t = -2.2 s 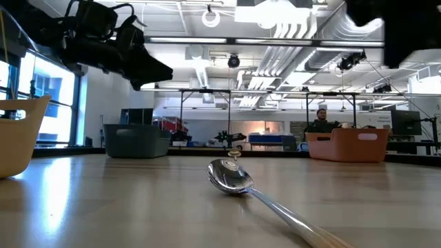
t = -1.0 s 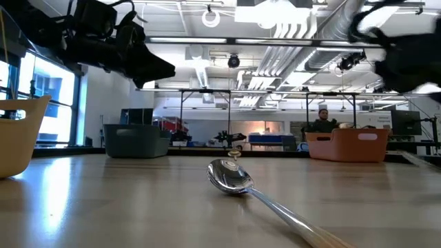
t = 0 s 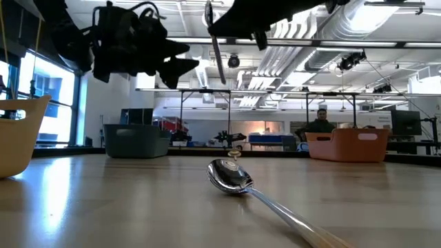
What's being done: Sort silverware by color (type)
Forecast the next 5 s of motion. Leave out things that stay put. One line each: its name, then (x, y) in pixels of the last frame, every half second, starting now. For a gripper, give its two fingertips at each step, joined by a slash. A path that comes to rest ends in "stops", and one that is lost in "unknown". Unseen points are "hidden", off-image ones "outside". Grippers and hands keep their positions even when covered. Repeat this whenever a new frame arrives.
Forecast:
gray plastic utensil: (216, 43) (208, 30) (209, 31) (200, 41) (177, 69) (154, 103) (150, 132) (158, 138) stops
robot's left gripper: (199, 64)/(190, 51) (215, 32)/(209, 20) (217, 33)/(215, 29) (218, 37)/(217, 35) (194, 67)/(194, 66) (153, 109)/(155, 109) (148, 134)/(150, 134) (152, 131)/(158, 130) (180, 116)/(182, 115) (181, 130)/(181, 130) (181, 126)/(184, 132)
robot's right gripper: (211, 33)/(211, 33) (206, 21)/(206, 21) (207, 20)/(207, 20) (209, 19)/(209, 23) (245, 34)/(245, 35) (258, 56)/(258, 56) (263, 65)/(263, 65) (257, 87)/(257, 87) (243, 107)/(244, 108) (241, 99)/(241, 99) (243, 101)/(244, 101)

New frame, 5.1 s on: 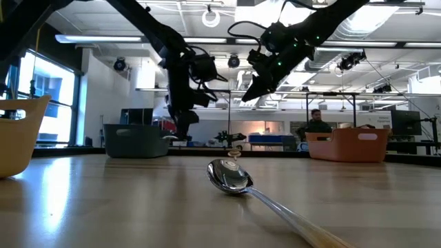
gold spoon: (235, 155) (235, 155) (235, 155) (235, 155) (235, 155) (235, 155) (235, 155) (235, 155) (248, 155) (262, 156) (241, 127)
robot's left gripper: (180, 129)/(184, 136) (177, 134)/(179, 139) (174, 134)/(174, 134) (164, 130)/(164, 130) (155, 140)/(155, 140) (172, 121)/(172, 121) (166, 92)/(166, 92) (157, 92)/(157, 92) (157, 92)/(157, 92) (156, 93)/(156, 93) (160, 87)/(160, 87)
robot's right gripper: (243, 101)/(244, 101) (244, 101)/(244, 101) (244, 101)/(244, 101) (245, 102)/(245, 102) (245, 102)/(245, 102) (248, 116)/(250, 117) (232, 127)/(240, 129) (233, 150)/(241, 150) (243, 155)/(249, 156) (257, 157)/(259, 157) (246, 138)/(246, 138)

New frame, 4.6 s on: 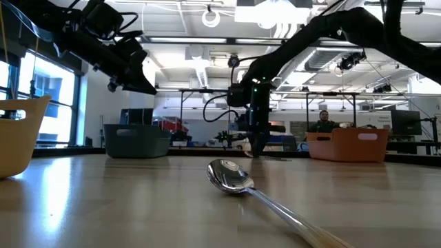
gold spoon: (265, 156) (235, 119) (205, 87) (179, 74) (184, 57) (191, 47) (190, 42) (189, 38) (184, 43) (157, 35) (102, 12)
robot's left gripper: (156, 93)/(156, 93) (162, 84)/(162, 84) (169, 74)/(171, 70) (174, 79)/(177, 71) (186, 62)/(187, 55) (186, 67)/(187, 61) (187, 47)/(187, 40) (195, 35)/(195, 31) (194, 38)/(194, 37) (170, 43)/(170, 43) (104, 27)/(105, 26)
robot's right gripper: (258, 157)/(259, 157) (242, 124)/(242, 124) (195, 74)/(195, 74) (174, 59)/(174, 59) (175, 42)/(175, 42) (182, 35)/(182, 35) (183, 26)/(183, 26) (182, 21)/(182, 21) (196, 7)/(196, 10) (230, 48)/(230, 48) (248, 57)/(248, 57)

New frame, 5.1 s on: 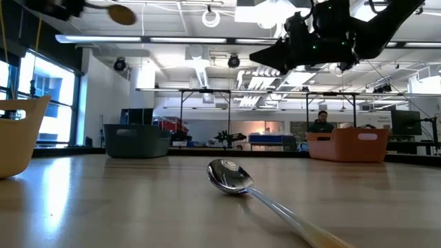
silver spoon with wooden handle: (273, 205) (273, 205) (273, 205) (273, 205) (273, 205) (273, 205) (273, 205) (273, 205) (283, 205) (300, 205) (316, 166)
robot's left gripper: (82, 18)/(83, 17) outside outside outside outside (99, 55)/(98, 53) (91, 86)/(91, 86) (152, 30)/(152, 30) (161, 41)/(161, 41) (161, 44)/(161, 44) (174, 63)/(174, 63)
robot's right gripper: (249, 58)/(249, 58) (250, 57)/(250, 57) (250, 58)/(250, 58) (250, 58)/(250, 58) (250, 59)/(250, 59) (244, 59)/(244, 59) (247, 55)/(247, 55) (269, 98)/(273, 101) (241, 143)/(271, 154) (243, 201)/(252, 202) (239, 87)/(239, 87)

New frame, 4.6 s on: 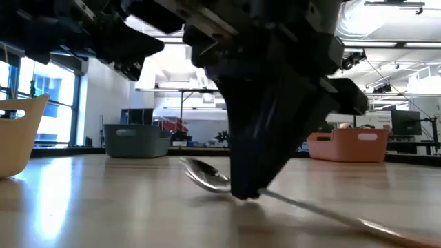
silver spoon with wooden handle: (303, 205) (319, 156) (336, 108) (336, 124) (334, 140) hidden hidden hidden hidden hidden hidden
robot's left gripper: (164, 47)/(164, 47) (175, 64)/(175, 64) (174, 72)/(174, 72) (171, 76)/(171, 76) (171, 77)/(171, 77) (171, 77)/(171, 77) (176, 71)/(176, 71) (178, 66)/(178, 66) (177, 61)/(177, 61) (157, 62)/(157, 62) (142, 65)/(142, 65)
robot's right gripper: (248, 191)/(250, 192) (248, 77)/(248, 77) (323, 90)/(324, 90) (335, 128)/(335, 128) (339, 148)/(339, 148) (336, 146)/(340, 146) (301, 117)/(301, 117) (260, 95)/(260, 95) (302, 78)/(302, 78) (323, 80)/(323, 80) (329, 66)/(329, 66)

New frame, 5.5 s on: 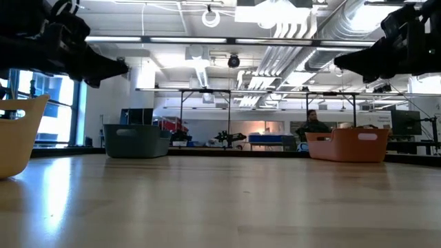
robot's left gripper: (129, 71)/(129, 71) (120, 68)/(120, 68) (121, 72)/(121, 72) stops
robot's right gripper: (334, 62)/(334, 62) (340, 65)/(340, 65) (336, 74)/(336, 74) stops

